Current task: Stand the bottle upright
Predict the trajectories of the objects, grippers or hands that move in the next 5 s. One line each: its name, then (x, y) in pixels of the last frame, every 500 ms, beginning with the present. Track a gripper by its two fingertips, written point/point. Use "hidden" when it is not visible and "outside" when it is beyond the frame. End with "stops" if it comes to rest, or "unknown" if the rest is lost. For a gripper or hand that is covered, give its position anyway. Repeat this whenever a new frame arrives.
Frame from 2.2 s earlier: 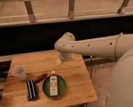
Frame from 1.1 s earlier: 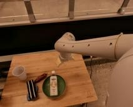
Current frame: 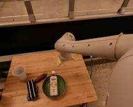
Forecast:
green bowl: (54, 86) (54, 86) (54, 86) (54, 86) (54, 86) (54, 86) (54, 86) (54, 87) (54, 88) (53, 89) (52, 91)
robot's right gripper: (58, 66)/(72, 60) (52, 64)/(66, 57) (46, 64)/(60, 57) (45, 69)/(59, 61) (47, 74)/(60, 67) (47, 77)/(60, 71) (46, 79)/(59, 73) (45, 80)/(58, 74) (48, 79)/(54, 76) (51, 78)/(52, 77) (51, 74)/(52, 74)

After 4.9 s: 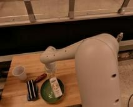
clear bottle with white label: (55, 86) (55, 81) (54, 76) (52, 69) (53, 66) (51, 64) (49, 61) (51, 58) (52, 58) (53, 60) (53, 60)
robot's right gripper: (51, 76)/(52, 75) (50, 70)/(51, 70) (49, 64)/(50, 64) (47, 57)/(48, 57) (48, 55)/(49, 55) (46, 53)/(47, 53) (45, 50)/(46, 50) (47, 48)/(48, 47) (46, 49)/(46, 49) (47, 52)/(48, 51) (46, 53)/(49, 50)

